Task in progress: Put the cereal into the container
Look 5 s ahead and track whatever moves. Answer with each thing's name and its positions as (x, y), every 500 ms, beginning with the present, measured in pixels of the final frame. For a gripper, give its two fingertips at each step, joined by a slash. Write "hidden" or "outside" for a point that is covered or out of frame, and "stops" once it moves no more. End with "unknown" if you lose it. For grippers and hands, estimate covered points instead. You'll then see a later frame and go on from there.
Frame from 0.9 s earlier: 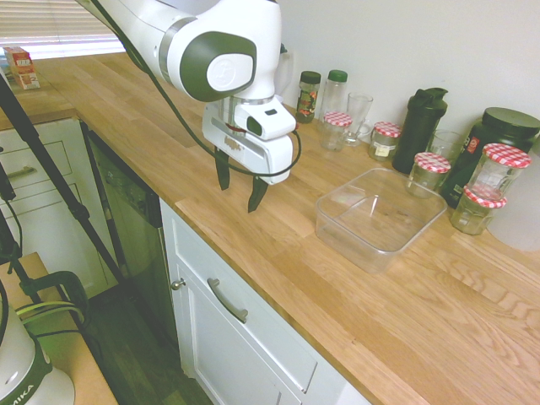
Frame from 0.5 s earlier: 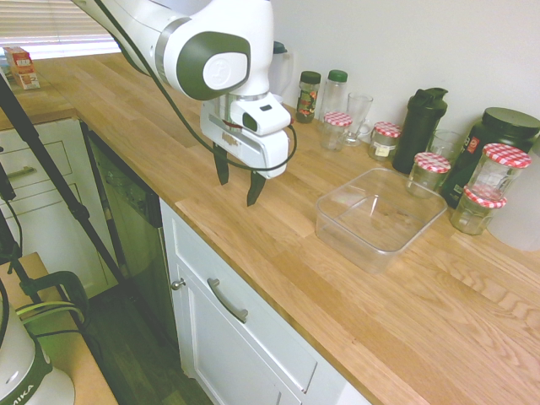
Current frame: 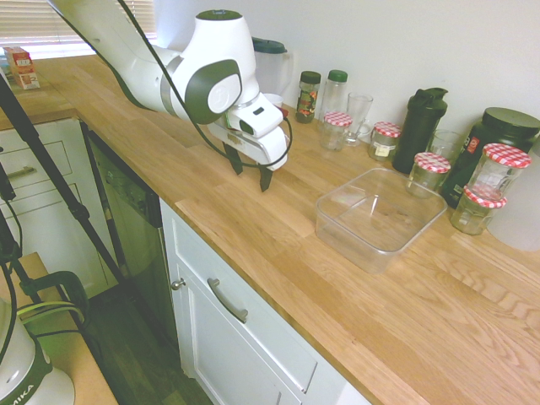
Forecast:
small cereal cup: hidden (267, 156) (269, 152) (270, 149) (273, 146) (286, 134) (305, 126) (369, 150) (378, 177) (374, 204) (372, 220)
gripper: (263, 188)/(238, 172) (275, 167)/(251, 152) (277, 156)/(254, 142) (283, 155)/(258, 145) (281, 154)/(256, 144) (282, 149)/(263, 141) (316, 123)/(296, 112) (387, 147)/(361, 133) (396, 210)/(373, 194) (387, 229)/(364, 212) (384, 229)/(362, 212)

